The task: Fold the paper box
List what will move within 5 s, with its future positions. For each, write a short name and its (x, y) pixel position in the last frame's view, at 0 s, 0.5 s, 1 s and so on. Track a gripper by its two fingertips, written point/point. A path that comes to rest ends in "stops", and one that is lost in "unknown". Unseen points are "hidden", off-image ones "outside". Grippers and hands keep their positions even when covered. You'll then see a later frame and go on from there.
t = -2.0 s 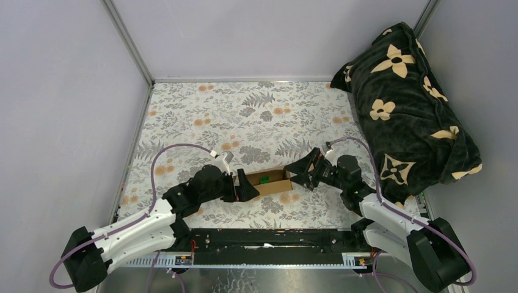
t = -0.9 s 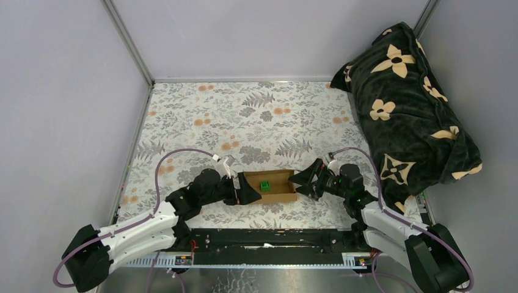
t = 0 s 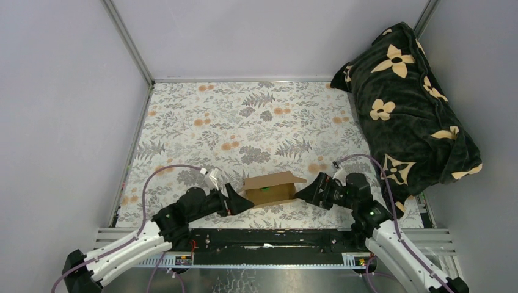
robot's left gripper: (243, 205)/(254, 204) (237, 176)/(248, 180) (251, 174)/(270, 176) (259, 185)/(276, 190) (261, 194)/(279, 200) (262, 195)/(280, 202) (261, 193)/(280, 200) (258, 190)/(278, 198) (248, 176)/(268, 181) (256, 176)/(275, 182) (258, 177)/(276, 182)
robot's right gripper: (295, 195)/(305, 200) (306, 175)/(322, 177) (309, 171)/(328, 173) (305, 175)/(323, 176) (303, 181)/(319, 183) (300, 187)/(311, 187) (290, 196)/(296, 195) (285, 203)/(291, 202) (284, 202)/(290, 201) (283, 199)/(289, 198) (289, 200)/(294, 200)

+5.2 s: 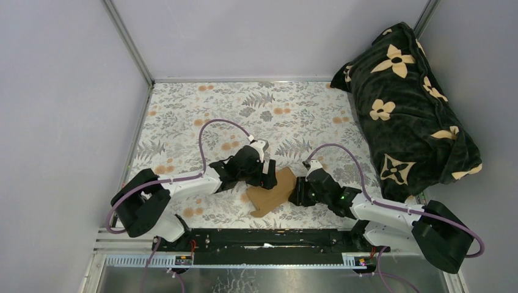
robot's right gripper: (289, 198)/(294, 197) (287, 194)/(292, 194) (284, 191)/(290, 191) (286, 192)/(292, 192) (288, 192)/(294, 192) (287, 192)/(292, 191) (287, 190)/(291, 190) (284, 187)/(289, 187) (279, 184)/(285, 184) (272, 184)/(281, 184) (269, 183)/(279, 184)

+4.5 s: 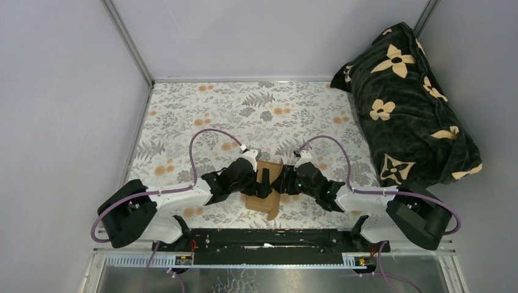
robot's left gripper: (253, 184)/(271, 190) (254, 184)/(271, 189) (254, 184)/(272, 189) (251, 184)/(269, 189) (240, 178)/(259, 182) (249, 182)/(269, 188) (244, 185)/(266, 191) (238, 184)/(259, 189) (227, 175)/(248, 176) (218, 176)/(240, 174) (218, 181)/(238, 179)

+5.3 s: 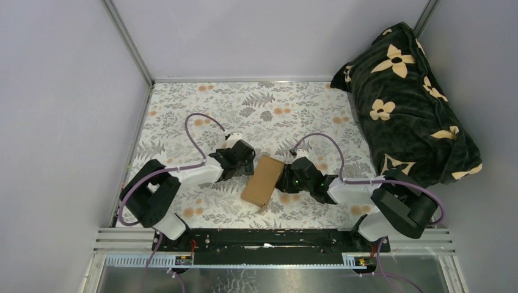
brown cardboard box: (263, 182) (268, 178) (269, 178) (269, 177) (271, 177) (270, 180) (267, 189) (266, 193) (267, 194) (271, 194) (274, 194)
robot's left gripper: (229, 170)/(249, 169) (253, 151)/(271, 153) (238, 142)/(257, 141) (249, 164)/(249, 164) (255, 198)/(255, 198) (252, 195)/(252, 195) (246, 184)/(246, 184) (247, 179)/(247, 179) (248, 185)/(248, 185) (254, 188)/(254, 188) (259, 184)/(259, 184)
robot's right gripper: (276, 185)/(279, 185) (272, 192)/(276, 191) (271, 176)/(288, 168) (282, 138)/(295, 135) (271, 146)/(279, 143) (275, 160)/(283, 157) (279, 185)/(287, 181) (290, 179)/(299, 176) (281, 183)/(290, 180) (280, 186)/(288, 183) (285, 185)/(289, 183)

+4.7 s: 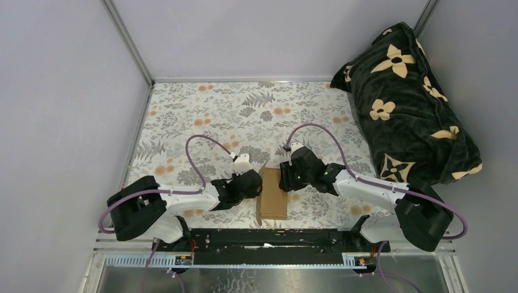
robot's left gripper: (257, 187)/(257, 187) (261, 184)/(261, 184) (263, 183)/(263, 183) (264, 180)/(264, 180) (263, 180)/(263, 180) (261, 181)/(261, 181) (253, 179)/(253, 179) (246, 184)/(246, 184) (260, 184)/(260, 184) (263, 186)/(263, 186) (264, 189)/(264, 189)
robot's right gripper: (280, 186)/(288, 183) (285, 184)/(289, 183) (287, 184)/(290, 183) (287, 184)/(290, 184) (293, 188)/(295, 188) stops

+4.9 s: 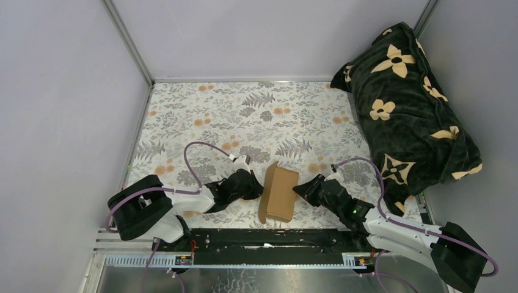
robot's left gripper: (264, 189)/(264, 189) (265, 189)/(265, 189) (267, 187)/(267, 187) (274, 179)/(274, 179) (271, 179)/(271, 179) (275, 197)/(275, 197) (283, 202)/(283, 202) (283, 210)/(283, 210) (295, 228)/(295, 228) (283, 212)/(287, 213) (288, 202)/(291, 203)
robot's right gripper: (295, 190)/(297, 192) (295, 190)/(297, 192) (295, 190)/(297, 192) (298, 197)/(300, 199) (304, 196)/(308, 197) (294, 177)/(300, 178) (279, 171)/(285, 170) (265, 170)/(270, 169) (284, 159)/(290, 158) (293, 173)/(298, 173) (291, 171)/(296, 170)

